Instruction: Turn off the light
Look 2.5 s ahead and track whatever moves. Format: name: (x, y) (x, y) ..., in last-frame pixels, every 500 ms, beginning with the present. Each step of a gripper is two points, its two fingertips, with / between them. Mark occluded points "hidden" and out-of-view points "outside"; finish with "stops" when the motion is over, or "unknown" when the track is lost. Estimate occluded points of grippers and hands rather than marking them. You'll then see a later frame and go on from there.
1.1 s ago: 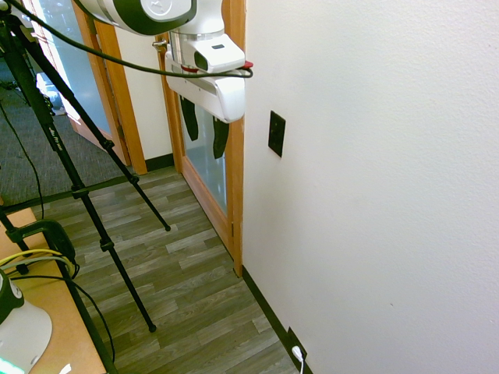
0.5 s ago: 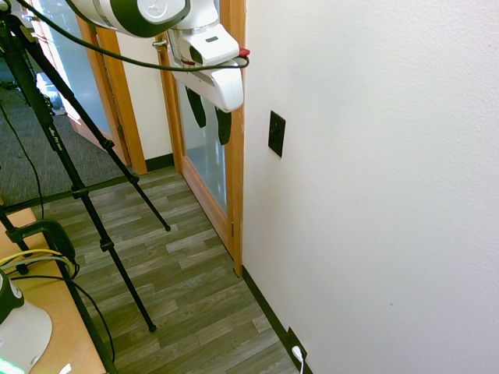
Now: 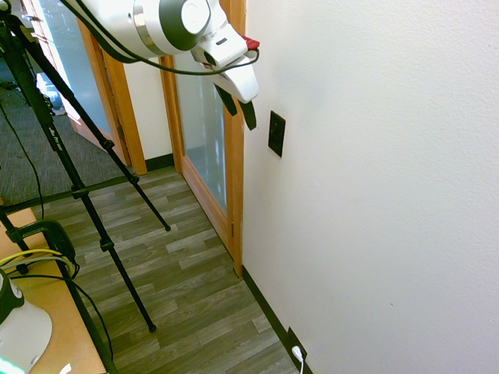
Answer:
gripper: (251, 126)/(234, 113) (266, 130)/(252, 119) (278, 130)/(264, 119) (280, 131)/(268, 122) (277, 127)/(270, 122) (273, 126)/(273, 126)

